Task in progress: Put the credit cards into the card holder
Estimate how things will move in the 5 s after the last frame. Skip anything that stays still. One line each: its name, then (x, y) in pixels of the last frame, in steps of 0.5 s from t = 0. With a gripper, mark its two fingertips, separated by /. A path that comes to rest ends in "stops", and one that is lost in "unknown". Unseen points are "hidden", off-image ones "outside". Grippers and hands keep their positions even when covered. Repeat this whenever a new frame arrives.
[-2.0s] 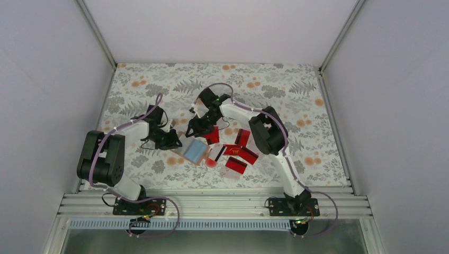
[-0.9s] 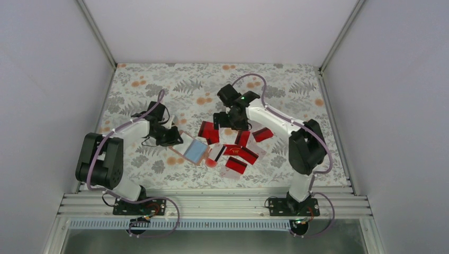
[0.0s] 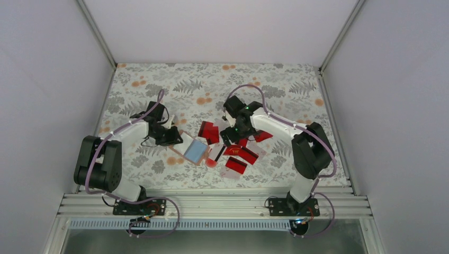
robot's left gripper: (179, 142)/(182, 141) (179, 142)/(182, 141) (178, 142)/(182, 142) (179, 142)/(182, 141) (179, 141)/(182, 140) (179, 140)/(183, 140) (179, 141)/(183, 140) (180, 141)/(183, 140) (186, 137)/(189, 136) (191, 135)/(194, 134) (193, 136)/(196, 134)
robot's right gripper: (225, 143)/(243, 135) (216, 136)/(235, 131) (200, 120)/(220, 122) (197, 119)/(216, 122) (200, 123)/(213, 124) (198, 127)/(210, 127) stops

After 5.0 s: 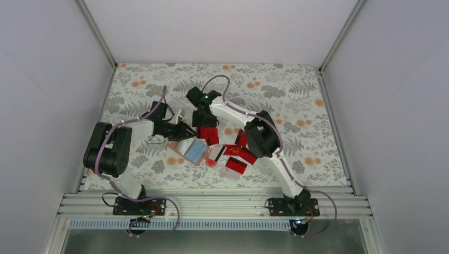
red credit card with black stripe: (202, 131) (201, 131) (201, 130) (200, 128) (200, 127) (199, 126) (196, 127) (190, 134) (184, 141) stops
robot's left gripper: (193, 136)/(196, 134) (194, 135)/(197, 133) (194, 132)/(197, 130) (195, 130)/(198, 128) (196, 128)/(196, 128) (196, 126)/(196, 126) (193, 127)/(193, 127) (185, 132)/(185, 132) (181, 142)/(181, 142) stops
robot's right gripper: (197, 125)/(209, 126) (195, 124)/(207, 125) (196, 122)/(208, 124) (195, 122)/(207, 124) (194, 121)/(206, 124) (195, 120)/(213, 124) (202, 125)/(219, 125) (198, 143)/(209, 141) (192, 171)/(198, 165) (186, 175)/(192, 167) (191, 163)/(198, 156)

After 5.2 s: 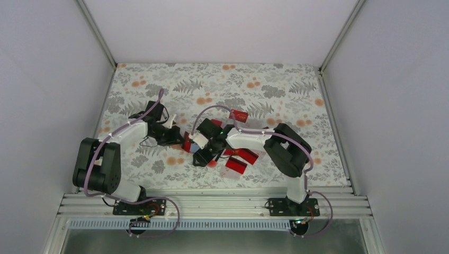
robot's right gripper: (194, 164)/(202, 157) (196, 155)/(204, 151) (197, 145)/(204, 143) (199, 148)/(206, 147) stops

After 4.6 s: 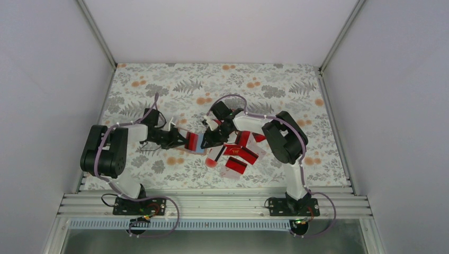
robot's left gripper: (187, 142)/(187, 142) (190, 142)/(190, 142) (193, 142)/(193, 142) (193, 143)/(196, 143) (192, 142)/(197, 141) (189, 138)/(194, 138) (186, 141)/(190, 141) (186, 143)/(189, 142) stops
robot's right gripper: (202, 148)/(206, 148) (202, 148)/(206, 147) (202, 148)/(206, 148) (202, 148)/(206, 147) (202, 147)/(207, 146) (204, 139)/(209, 139) (201, 136)/(206, 136) (201, 136)/(206, 137) (201, 136)/(206, 137) (199, 137)/(204, 138) (194, 136)/(199, 137)

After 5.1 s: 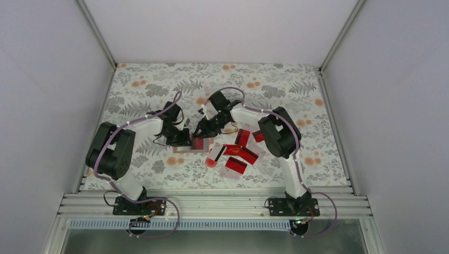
red credit card with black stripe: (197, 141) (198, 141) (197, 141) (196, 140) (195, 140) (194, 141) (194, 141) (193, 141) (192, 141) (189, 141) (185, 142)
robot's left gripper: (188, 145)/(191, 145) (184, 140)/(187, 140) (183, 144)/(185, 144) (183, 144)/(185, 144) (183, 144)/(185, 144) (183, 144)/(186, 144) (184, 144)/(186, 144) (184, 143)/(186, 143) (183, 139)/(185, 139) (180, 137)/(181, 137) (169, 133)/(170, 132)
robot's right gripper: (194, 137)/(198, 138) (199, 136)/(204, 136) (199, 135)/(205, 135) (199, 135)/(205, 135) (197, 135)/(203, 136) (198, 136)/(204, 136) (198, 139)/(204, 138) (194, 139)/(200, 139) (191, 138)/(197, 138) (187, 139)/(192, 138) (179, 140)/(184, 139)

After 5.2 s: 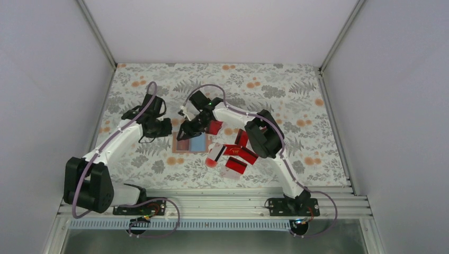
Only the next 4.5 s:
robot's left gripper: (166, 131)/(168, 131) (168, 124)/(170, 124) (181, 114)/(188, 115) (192, 115)/(206, 117) (187, 120)/(206, 123) (186, 122)/(206, 125) (186, 124)/(205, 127) (186, 124)/(205, 127) (187, 123)/(206, 126) (189, 122)/(207, 125)
robot's right gripper: (178, 140)/(183, 139) (190, 112)/(201, 109) (218, 106)/(238, 105) (238, 119)/(258, 121) (234, 134)/(254, 138) (233, 135)/(249, 138) (236, 136)/(247, 139) (236, 136)/(247, 138) (233, 135)/(245, 136) (231, 132)/(247, 134)

